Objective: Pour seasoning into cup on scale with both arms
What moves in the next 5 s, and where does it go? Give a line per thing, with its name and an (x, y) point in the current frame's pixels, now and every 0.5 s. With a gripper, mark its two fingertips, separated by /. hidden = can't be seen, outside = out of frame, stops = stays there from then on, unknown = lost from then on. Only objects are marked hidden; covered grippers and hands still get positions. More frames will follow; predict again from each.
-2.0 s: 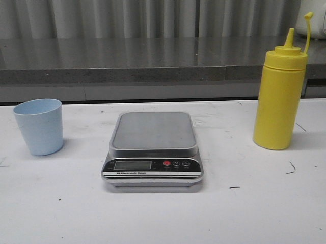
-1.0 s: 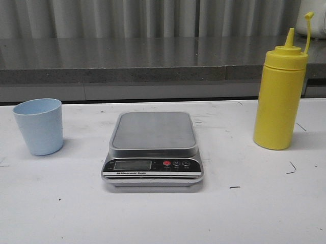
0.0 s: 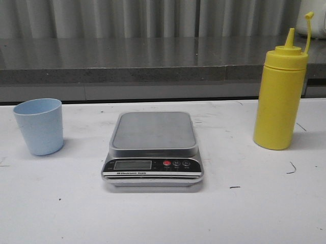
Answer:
light blue plastic cup: (40, 127) (40, 127) (40, 127) (40, 127) (40, 127) (40, 127) (40, 127) (39, 125) (49, 81) (117, 57) (158, 91)
robot's left gripper: outside outside outside outside outside outside outside/(21, 114) (8, 119)/(13, 119) (13, 76)/(14, 76) (89, 34)/(90, 34) (139, 76)/(140, 76)

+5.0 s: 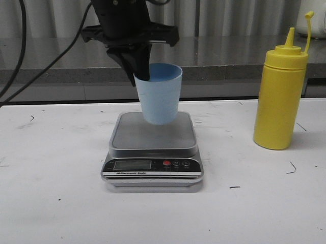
light blue plastic cup: (159, 93) (157, 101) (153, 102) stops
robot's left gripper: (139, 77)/(141, 77) (140, 87)/(141, 87) (127, 86)/(146, 90) outside outside/(17, 5) outside stops
robot's right gripper: outside outside outside outside outside outside outside outside outside (321, 128)/outside (287, 113)/(324, 110)

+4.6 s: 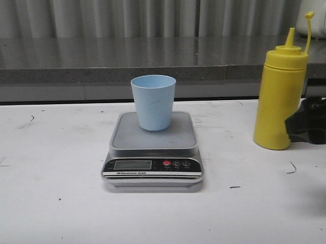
yellow squeeze bottle: (280, 95) (280, 95) (281, 94) (278, 91) (267, 75) (230, 46) (213, 31) (212, 29) (211, 29) (214, 28) (229, 27)
robot's right gripper: (311, 128)/outside (283, 110)/(319, 107) (260, 100)/(292, 98) (259, 100)/(287, 97) (256, 88)/(278, 72) (226, 64)/(235, 40) (215, 58)/(214, 32) (221, 54)/(215, 29) (222, 45)/(210, 21) (227, 44)/(214, 21) (221, 46)/(227, 22)

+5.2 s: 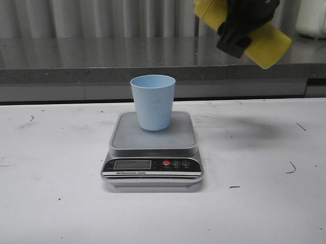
yellow squeeze bottle: (239, 27) (295, 25) (288, 72) (286, 87) (284, 93) (288, 94) stops
robot's right gripper: (235, 45)/(249, 24) (279, 36)/(306, 27) (268, 83)/(293, 78) (263, 100)/(288, 95) (264, 99)/(290, 94) (275, 96)/(307, 91) (319, 130)/outside outside outside stops

